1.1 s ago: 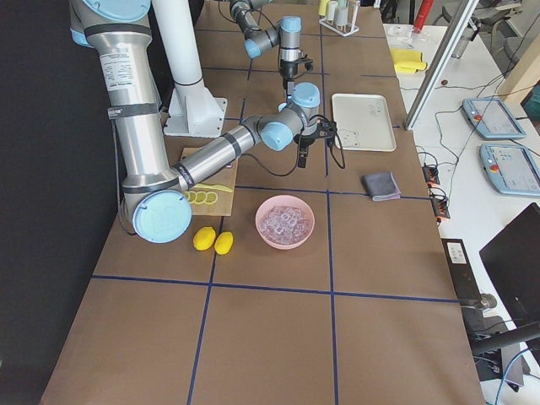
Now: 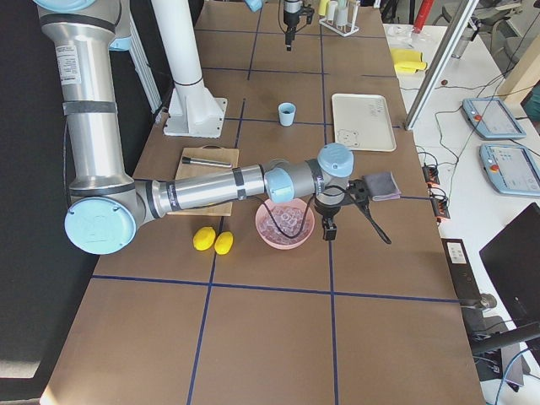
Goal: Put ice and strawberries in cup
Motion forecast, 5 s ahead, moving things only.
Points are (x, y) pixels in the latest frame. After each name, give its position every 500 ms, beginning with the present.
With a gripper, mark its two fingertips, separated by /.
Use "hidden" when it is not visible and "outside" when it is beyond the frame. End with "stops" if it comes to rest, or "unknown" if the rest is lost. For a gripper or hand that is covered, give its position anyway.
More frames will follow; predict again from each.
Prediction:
robot's left gripper: (291, 41)/(288, 51) (292, 8)/(286, 16) outside/(287, 1) outside/(284, 1) outside/(287, 1) outside outside outside stops
robot's right gripper: (320, 212)/(326, 237) (321, 232)/(329, 258) (322, 235)/(330, 262) (323, 236)/(331, 264) (322, 238)/(330, 266) (323, 238)/(331, 266) (323, 239)/(331, 266) (320, 244)/(328, 272) (315, 256)/(324, 285) (310, 262)/(319, 291) (307, 265)/(317, 294)

